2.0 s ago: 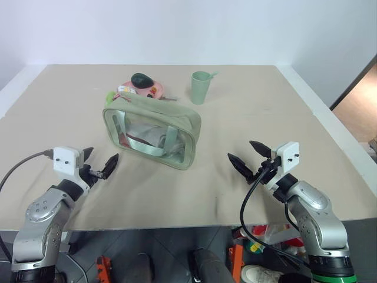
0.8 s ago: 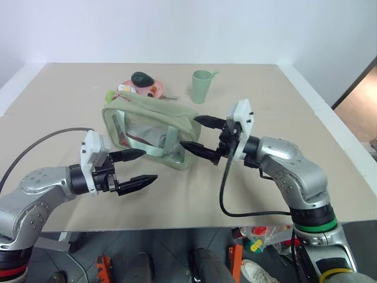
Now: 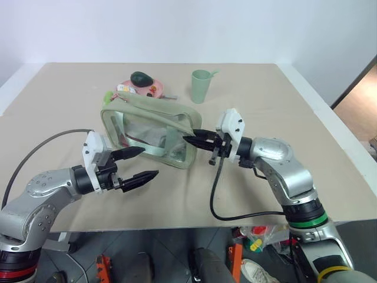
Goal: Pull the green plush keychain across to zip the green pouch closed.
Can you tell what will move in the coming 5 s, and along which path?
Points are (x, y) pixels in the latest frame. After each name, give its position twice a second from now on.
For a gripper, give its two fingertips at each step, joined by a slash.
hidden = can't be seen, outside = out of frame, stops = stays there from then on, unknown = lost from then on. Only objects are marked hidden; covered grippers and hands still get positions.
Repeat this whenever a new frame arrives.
green pouch with clear window: (151, 130) (170, 132) (188, 134) (199, 136) stops
green plush keychain: (110, 103) (124, 111) (138, 118) (146, 123) (146, 122) (147, 122) (146, 122) (147, 122) (148, 122) (148, 118) (181, 86)
left gripper: (145, 149)/(158, 172) (145, 150)/(158, 172) (144, 150)/(158, 172) (143, 148)/(157, 169) (138, 137)/(152, 151) (132, 127)/(146, 133) (135, 112)/(136, 114) (139, 114)/(140, 116) (144, 117)/(145, 119) (146, 117)/(147, 120) (177, 78)/(178, 81)
right gripper: (191, 130)/(183, 137) (214, 130)/(205, 137) (237, 130)/(227, 137) (250, 130)/(241, 136) (249, 129)/(239, 135) (248, 128)/(238, 133) (248, 128)/(238, 133) (248, 128)/(238, 134) stops

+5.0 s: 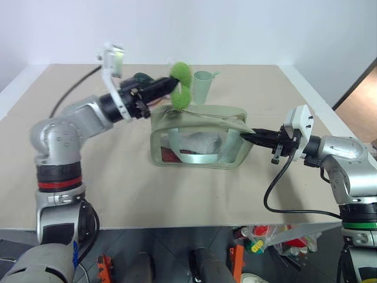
green pouch with clear window: (200, 137) (200, 137) (200, 137) (199, 137) (200, 137) (201, 136) (204, 136) (204, 136) (210, 134) stops
green plush keychain: (181, 86) (186, 107) (182, 111) (179, 111) (178, 111) (180, 110) (184, 110) (185, 103) (285, 96) hidden hidden
left gripper: (177, 78)/(178, 81) (176, 107)/(186, 121) (151, 121)/(163, 144) (159, 120)/(163, 126) (160, 119)/(163, 121) (162, 119)/(165, 120) (166, 119)/(168, 121) (166, 118)/(168, 120) (171, 119)/(173, 121) (161, 110)/(170, 117) (152, 100)/(166, 113)
right gripper: (249, 129)/(240, 135) (249, 129)/(239, 134) (249, 127)/(239, 132) (247, 127)/(237, 133) (245, 123)/(236, 138) (227, 111)/(218, 138) (186, 100)/(178, 123) (188, 103)/(182, 110) (287, 95)/(281, 101) (289, 94)/(276, 107) (290, 94)/(271, 113)

